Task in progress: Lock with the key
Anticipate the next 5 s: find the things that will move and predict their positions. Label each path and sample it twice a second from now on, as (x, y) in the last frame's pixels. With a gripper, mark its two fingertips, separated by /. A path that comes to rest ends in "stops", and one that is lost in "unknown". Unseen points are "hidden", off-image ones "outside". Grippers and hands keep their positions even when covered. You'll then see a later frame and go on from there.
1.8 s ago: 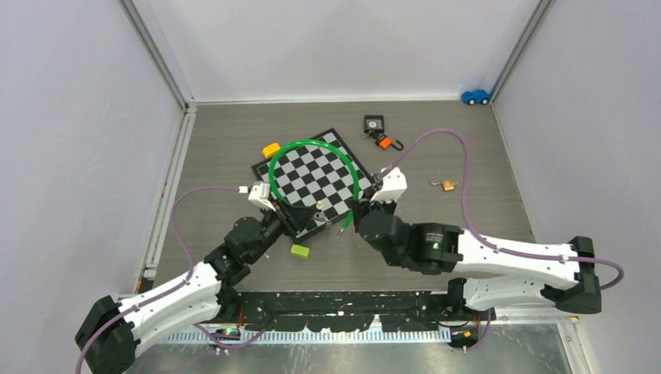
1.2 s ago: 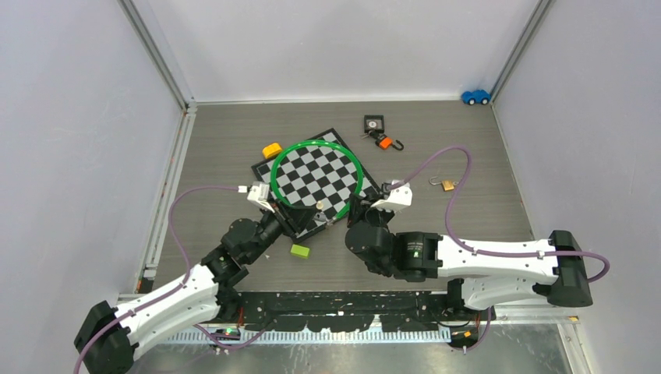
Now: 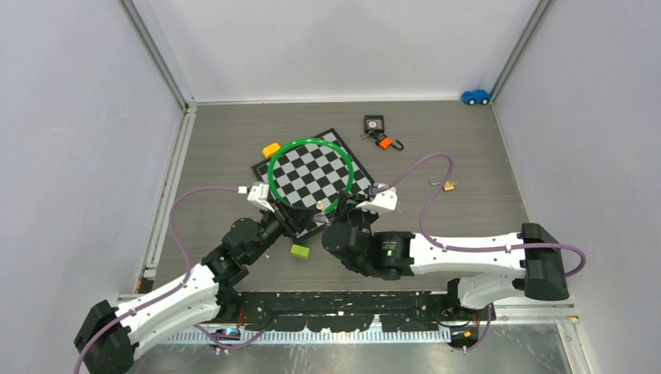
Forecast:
green cable lock: (311, 180) (309, 179) (309, 179) (306, 182) (303, 186) (301, 190) (301, 193) (302, 195) (301, 196) (299, 197) (295, 196)
small silver keys: (325, 222) (324, 221) (324, 220) (321, 223) (317, 227) (315, 231) (312, 237) (310, 240) (308, 243) stops
robot's left gripper: (311, 208)/(314, 209) (310, 208)/(314, 208) (310, 208)/(314, 208) (308, 210)/(312, 210) (304, 213)/(308, 212) (301, 215)/(305, 215) (298, 220)/(302, 219) (298, 222)/(303, 222) (297, 223)/(302, 222) (296, 221)/(300, 220) (292, 222)/(296, 221)
robot's right gripper: (345, 192)/(346, 193) (345, 191)/(346, 192) (344, 192)/(345, 192) (340, 197)/(342, 198) (334, 205)/(336, 206) (330, 211)/(331, 211) (328, 217)/(329, 217) (328, 221)/(329, 221) (326, 224)/(327, 224) (321, 226)/(322, 226) (317, 217)/(318, 217)

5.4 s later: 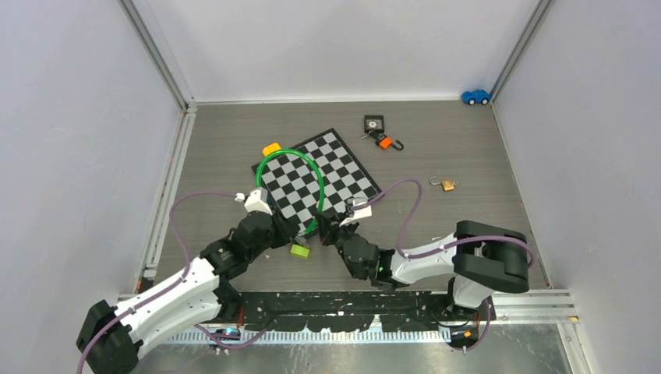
green cable lock: (290, 194) (309, 184) (333, 175) (348, 181) (356, 192) (347, 208) (342, 215) (339, 216) (330, 210) (333, 212) (340, 211)
small silver keys: (304, 244) (314, 234) (321, 227) (317, 235) (314, 241) (306, 248) (304, 251) (301, 252) (297, 243) (305, 245) (313, 243)
robot's left gripper: (294, 227)/(299, 226) (305, 218)/(309, 217) (318, 206)/(320, 206) (319, 203)/(322, 204) (320, 204)/(322, 204) (312, 214)/(315, 213) (311, 219)/(314, 219) (305, 219)/(309, 218) (297, 210)/(299, 207) (302, 214)/(305, 212) (312, 217)/(314, 214)
robot's right gripper: (317, 214)/(318, 214) (326, 209)/(329, 209) (321, 228)/(330, 222) (329, 230)/(338, 224) (333, 233)/(343, 227) (335, 243)/(344, 239) (332, 243)/(342, 240) (322, 241)/(332, 241) (320, 247)/(330, 247) (320, 237)/(332, 236) (310, 240)/(322, 237)

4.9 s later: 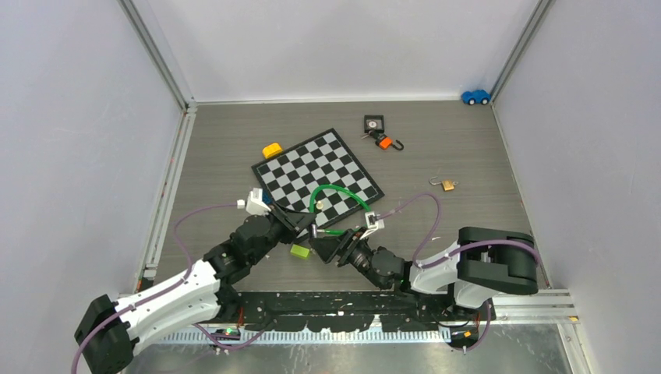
green cable lock: (340, 212) (338, 209) (336, 205) (337, 211) (334, 214) (333, 213) (329, 215) (327, 215) (327, 215) (327, 214) (325, 208)
small silver keys: (313, 243) hidden hidden hidden hidden hidden (324, 258) (326, 258) (325, 259) (323, 259) (324, 251)
robot's right gripper: (310, 239)/(323, 237) (310, 232)/(320, 231) (314, 231)/(317, 231) (317, 240)/(321, 240) (316, 244)/(320, 243) (317, 246)/(320, 245) (320, 248)/(329, 244) (327, 250)/(333, 249) (322, 256)/(324, 256) (323, 256)/(323, 256) (321, 251)/(322, 251)

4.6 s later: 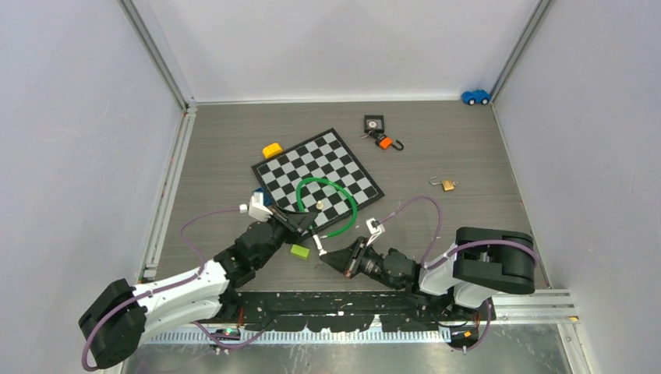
green cable lock: (326, 214) (324, 206) (323, 203) (323, 200) (326, 200) (328, 211) (328, 218) stops
robot's left gripper: (313, 215)/(314, 213) (309, 211)/(310, 210) (308, 214)/(309, 213) (307, 216)/(309, 214) (309, 216)/(310, 214) (312, 221)/(314, 219) (312, 224)/(313, 223) (311, 225)/(312, 223) (307, 228)/(308, 226) stops
robot's right gripper: (322, 255)/(322, 255) (325, 248)/(325, 248) (328, 248)/(329, 247) (330, 247)/(330, 247) (333, 247)/(333, 247) (332, 254)/(340, 249) (339, 253)/(352, 246) (328, 260)/(340, 250) (321, 263)/(332, 253) (317, 265)/(329, 253) (322, 262)/(327, 257)

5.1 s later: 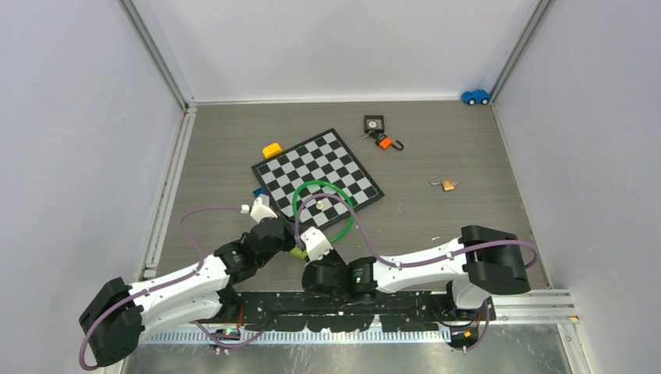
green cable lock: (323, 218) (329, 219) (330, 218) (331, 216) (334, 215) (335, 215) stops
robot's left gripper: (307, 228)/(309, 226) (312, 228)/(314, 226) (316, 224)/(318, 223) (315, 224)/(317, 223) (317, 224)/(319, 223) (318, 224)/(320, 223) (319, 223)/(321, 222) (318, 226)/(319, 225) (320, 230)/(322, 229) stops
robot's right gripper: (322, 261)/(327, 257) (326, 261)/(326, 261) (327, 260)/(327, 260) (319, 261)/(319, 261) (313, 260)/(319, 258) (314, 258)/(321, 254) (332, 250)/(347, 244) (349, 232)/(369, 245) (340, 229)/(351, 248) (338, 235)/(345, 253) (331, 237)/(333, 245)

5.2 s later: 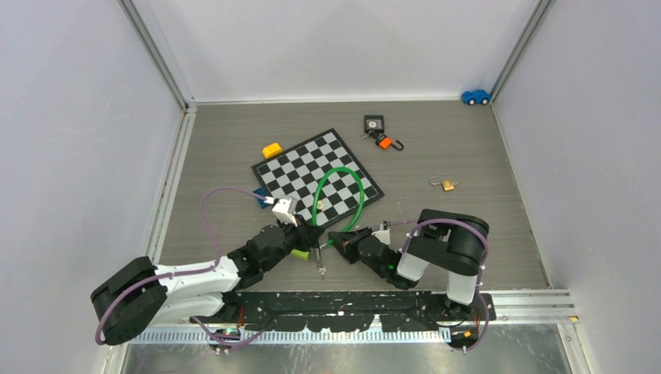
green cable lock: (338, 215) (338, 216) (339, 217) (340, 217) (345, 211) (352, 207) (361, 204) stops
small silver keys: (322, 271) (322, 273) (321, 272) (319, 269) hidden (328, 264) (332, 265) (342, 264) (349, 262) (345, 258) (342, 255)
robot's left gripper: (320, 227)/(322, 228) (320, 228)/(323, 228) (323, 231)/(326, 232) (322, 225)/(325, 226) (327, 219)/(330, 220) (330, 216)/(333, 216) (333, 215)/(337, 216) (340, 216)/(343, 217) (342, 218)/(347, 219) (340, 217)/(344, 218) (328, 214)/(332, 214)
robot's right gripper: (330, 235)/(330, 236) (327, 238)/(327, 240) (325, 239)/(325, 242) (323, 243)/(324, 245) (326, 238)/(326, 241) (343, 237)/(344, 240) (352, 233)/(354, 235) (360, 230)/(362, 232) (363, 228)/(366, 230) stops

